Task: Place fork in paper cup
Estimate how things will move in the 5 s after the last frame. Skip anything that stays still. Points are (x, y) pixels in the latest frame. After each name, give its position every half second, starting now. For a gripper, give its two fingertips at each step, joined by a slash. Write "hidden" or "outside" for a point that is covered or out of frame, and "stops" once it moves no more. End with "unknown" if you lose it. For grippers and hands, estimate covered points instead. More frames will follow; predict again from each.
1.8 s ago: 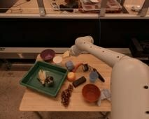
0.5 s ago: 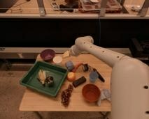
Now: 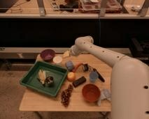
robot's right gripper: (74, 56)/(63, 57) (74, 56)/(62, 57) (64, 50)/(53, 55) (60, 50)/(48, 56) (59, 50)/(48, 56) (56, 58)/(45, 67) (54, 62)/(43, 72) (50, 64)/(39, 75) (42, 69)/(33, 82) (41, 72)/(32, 84) (42, 73)/(31, 85)

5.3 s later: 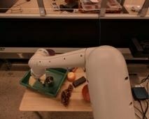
dark fork: (41, 82) (41, 82) (42, 82) (44, 66) (47, 56) (51, 49) (53, 50) (54, 54) (54, 57) (54, 59) (55, 60)
robot's right gripper: (42, 73)/(31, 85) (40, 77)/(34, 83) (38, 76)/(38, 77) (43, 63)/(42, 64) (45, 47)/(44, 47) (50, 43)/(49, 43) (52, 47)/(51, 47) (53, 49)/(52, 50) (54, 51)/(49, 54) (56, 52)/(46, 59) (56, 52)/(46, 59)

